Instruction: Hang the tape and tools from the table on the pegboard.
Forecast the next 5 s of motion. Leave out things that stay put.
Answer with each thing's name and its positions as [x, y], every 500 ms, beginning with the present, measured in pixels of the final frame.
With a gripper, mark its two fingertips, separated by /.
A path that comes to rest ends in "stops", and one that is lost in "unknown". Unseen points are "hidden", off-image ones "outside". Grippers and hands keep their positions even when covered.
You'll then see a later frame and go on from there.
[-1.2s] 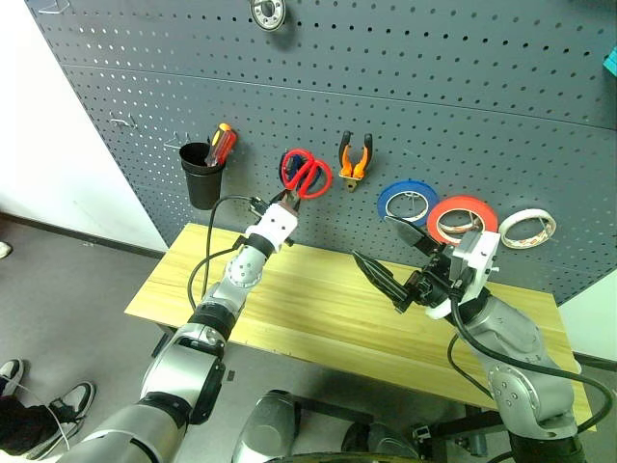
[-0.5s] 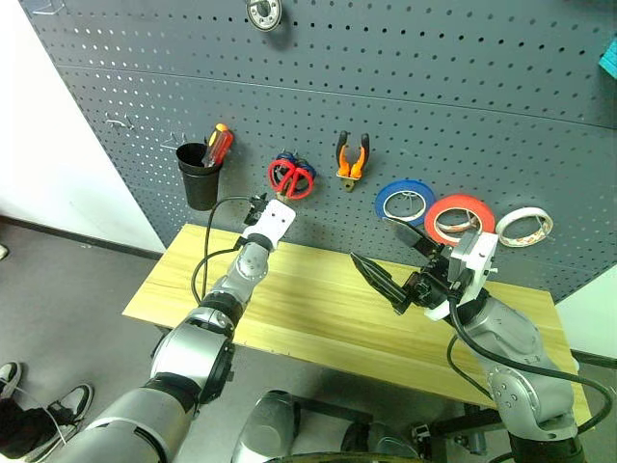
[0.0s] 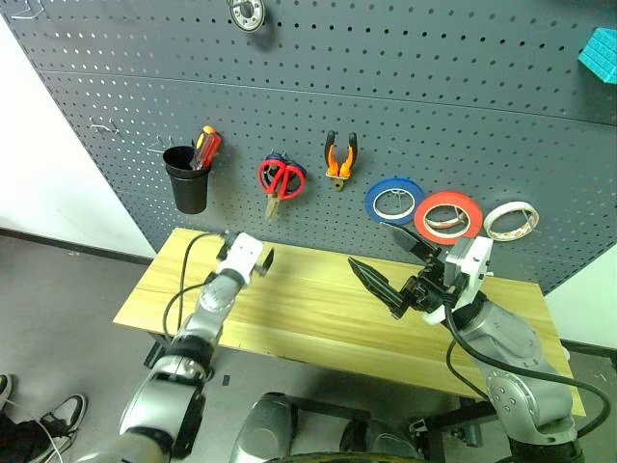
red-handled scissors: [280, 185] [275, 186] [274, 186] [267, 180] [246, 174] [237, 174] [258, 174] [279, 174] [296, 175] [282, 175] [269, 175]
blue-handled screwdriver: hidden [224, 287] [226, 285] [222, 281] hidden [216, 283] [197, 242] [178, 201] [165, 131] [168, 101] [172, 72]
left gripper: [228, 234]/[273, 248] [211, 261]/[252, 270] [195, 281]/[234, 288] [193, 271]/[232, 277] [191, 275]/[230, 280] [205, 279]/[223, 282] [188, 237]/[205, 240] [171, 195]/[186, 198] [156, 128]/[173, 130] [161, 99]/[176, 101] [165, 70]/[180, 71]
right gripper: [348, 258]/[380, 223] [347, 262]/[378, 227] [346, 267]/[377, 231] [352, 283]/[382, 245] [361, 290]/[390, 253] [359, 280]/[390, 241] [356, 268]/[387, 230] [353, 256]/[383, 219] [352, 252]/[381, 214] [359, 262]/[387, 223] [366, 272]/[393, 233]

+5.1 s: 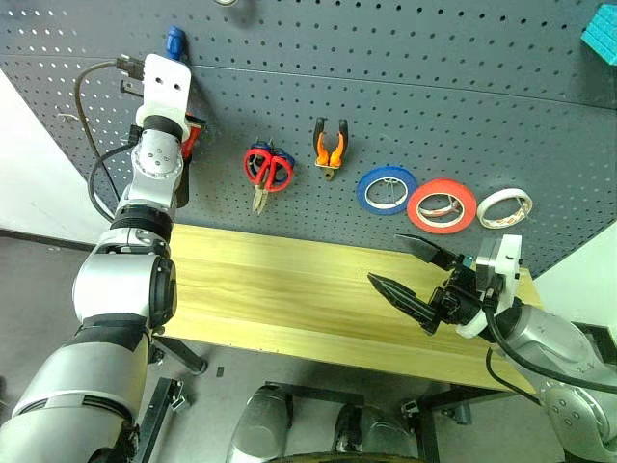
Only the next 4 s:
red-handled scissors: [266, 176] [260, 176] [258, 176] [258, 176] [265, 180] [297, 182] [306, 184] [304, 185] [299, 186]
blue-handled screwdriver: [173, 66] [168, 81] hidden hidden hidden [210, 155] [222, 155] [220, 157] [215, 160]
left gripper: [166, 64]/[180, 66] [161, 83]/[176, 85] [132, 81]/[168, 87] [123, 53]/[182, 70] [172, 60]/[240, 95] [215, 264]/[267, 282] [204, 279]/[256, 296] [197, 275]/[249, 289] [194, 273]/[246, 287]
right gripper: [367, 274]/[394, 234] [367, 272]/[394, 234] [369, 273]/[396, 235] [366, 271]/[392, 234] [355, 259]/[381, 226] [368, 269]/[390, 246] [413, 297]/[441, 278] [420, 292]/[450, 277] [426, 287]/[459, 277]

